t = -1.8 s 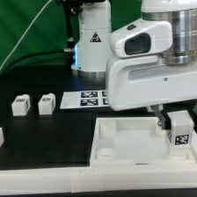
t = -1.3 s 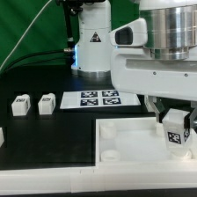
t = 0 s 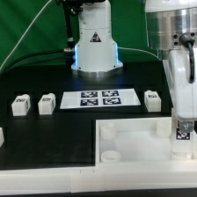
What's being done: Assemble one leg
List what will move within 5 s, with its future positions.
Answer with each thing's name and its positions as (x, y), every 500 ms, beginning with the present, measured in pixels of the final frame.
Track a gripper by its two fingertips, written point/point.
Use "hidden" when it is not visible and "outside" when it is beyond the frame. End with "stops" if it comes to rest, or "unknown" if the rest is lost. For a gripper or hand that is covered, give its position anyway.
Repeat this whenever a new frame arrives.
gripper: (182, 118)/(185, 127) (174, 117)/outside (166, 120)/outside (161, 125)/outside (170, 125)/(195, 124) (172, 125)/(192, 124) (173, 123)/(191, 127) (181, 122)/(190, 129) (180, 120)/(193, 132) (167, 120)/outside (163, 124)/outside

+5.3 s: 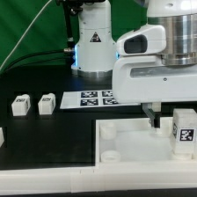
gripper: (161, 126)/outside (164, 127)/outside (171, 127)/(191, 125) (172, 125)/(191, 128) (177, 124)/(190, 129) (176, 121)/(193, 132) (168, 121)/outside (164, 125)/outside (159, 129)/outside (169, 129)/(187, 126) (169, 128)/(188, 127)

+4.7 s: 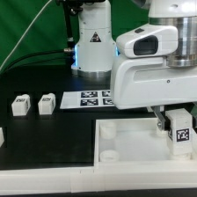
gripper: (169, 129)/(187, 126) (169, 127)/(189, 127) (177, 125)/(194, 130) (180, 124)/(194, 131) (167, 123)/outside (160, 127)/outside (159, 132)/outside (170, 130)/(188, 128) (170, 130)/(188, 128) (172, 128)/(190, 131) (179, 126)/(191, 132)

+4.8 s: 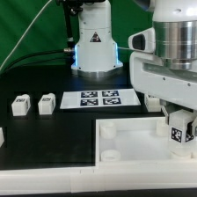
gripper: (176, 126)/(191, 132) (181, 126)/(191, 133) (170, 123)/outside (162, 127)/outside (160, 130)/outside (168, 130)/(193, 127) (171, 130)/(189, 128) (173, 128)/(192, 130) (176, 126)/(191, 132) (181, 125)/(188, 133) (175, 122)/(195, 138)

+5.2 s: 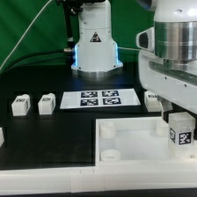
gripper: (170, 123)/outside (161, 127)/outside (159, 130)/outside (164, 131)/(195, 129) (171, 130)/(190, 130) (174, 129)/(193, 132) (178, 127)/(190, 133) (179, 126)/(188, 135) (171, 124)/(195, 140) (163, 126)/outside (160, 128)/outside

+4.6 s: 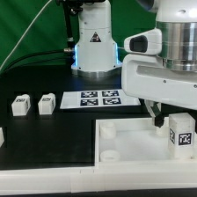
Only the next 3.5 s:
white table leg with marker tags: (181, 136) (181, 136) (181, 136) (180, 136) (179, 136) (163, 134) (148, 132) (133, 129)
white square tabletop: (146, 144) (146, 144) (146, 144) (145, 143) (143, 142) (137, 138) (130, 134) (124, 130)
gripper: (163, 126)/outside (160, 129)/outside (158, 130)/outside (170, 130)/(189, 131) (169, 130)/(189, 132) (155, 127)/(173, 132) (140, 122)/(152, 131) (130, 117)/(139, 128)

